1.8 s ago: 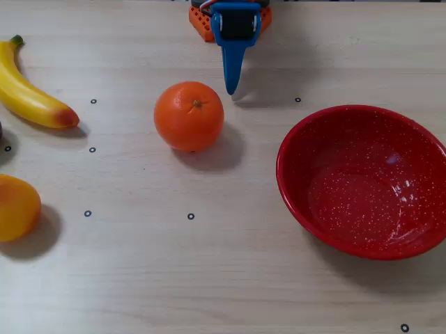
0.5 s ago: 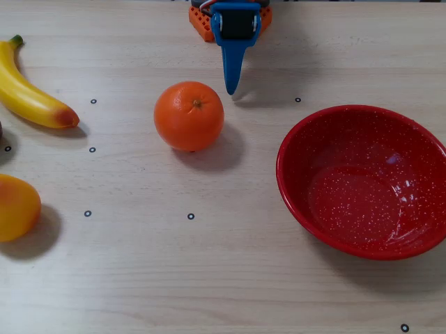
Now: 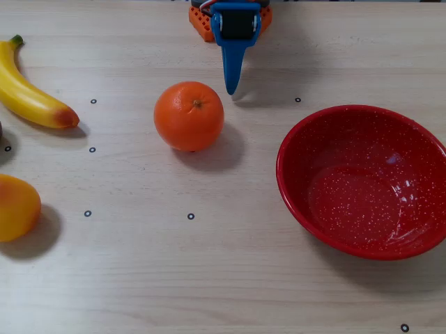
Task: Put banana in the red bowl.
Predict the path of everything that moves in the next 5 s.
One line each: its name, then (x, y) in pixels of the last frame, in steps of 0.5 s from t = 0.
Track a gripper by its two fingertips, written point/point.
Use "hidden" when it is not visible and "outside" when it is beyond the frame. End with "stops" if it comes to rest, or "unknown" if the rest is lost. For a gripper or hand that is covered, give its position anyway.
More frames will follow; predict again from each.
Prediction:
blue robot gripper: (231, 92)/(231, 94) (231, 92)/(231, 94) (231, 92)/(231, 94) (231, 86)/(231, 88) (231, 79)/(231, 82) (224, 72)/(223, 74) (188, 58)/(186, 60) (152, 45)/(149, 47) (117, 38)/(113, 40) (85, 41)/(78, 43) (52, 44)/(43, 45)

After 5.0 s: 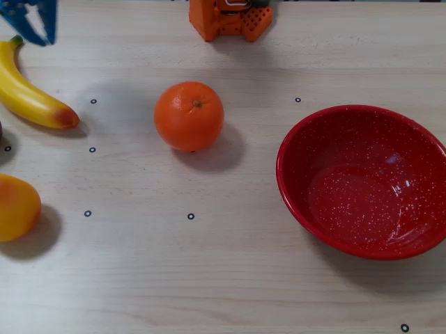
yellow banana: (25, 93) (25, 93) (25, 93) (25, 93) (25, 93) (25, 92) (23, 84) (23, 84) (29, 85) (33, 72) (44, 59)
blue robot gripper: (52, 44)/(43, 45) (33, 46)/(7, 57) (33, 57)/(0, 73) (38, 70)/(0, 90) (39, 82)/(0, 105) (38, 84)/(2, 110) (36, 79)/(10, 111) (36, 79)/(10, 111) (41, 79)/(17, 111) (43, 67)/(19, 99) (53, 54)/(30, 87)

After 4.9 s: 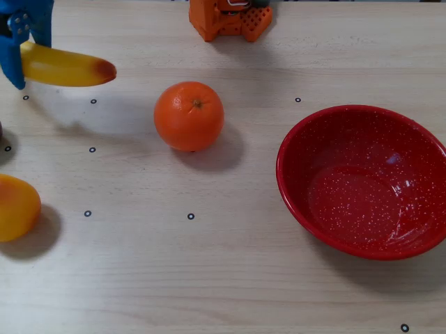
yellow banana: (36, 61) (76, 48) (116, 35) (179, 54) (262, 73) (318, 129) (343, 155) (360, 172) (366, 165) (370, 161) (370, 158)
blue robot gripper: (45, 56)/(21, 89) (84, 46)/(68, 79) (122, 35)/(114, 69) (193, 47)/(208, 83) (277, 60)/(316, 92) (327, 111)/(372, 145) (343, 137)/(393, 167) (352, 156)/(404, 179) (334, 155)/(399, 171) (335, 161)/(393, 175) (344, 160)/(378, 169)

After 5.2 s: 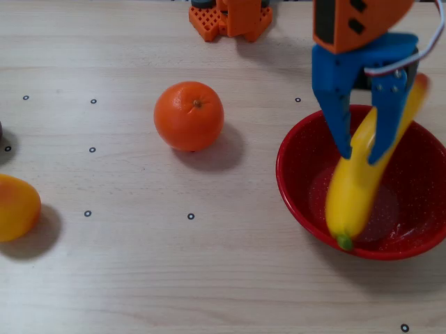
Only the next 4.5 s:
blue robot gripper: (347, 158)/(371, 164) (298, 89)/(305, 88) (248, 56)/(251, 56) (234, 56)/(236, 57) (231, 70)/(232, 72) (230, 91)/(231, 93) stops

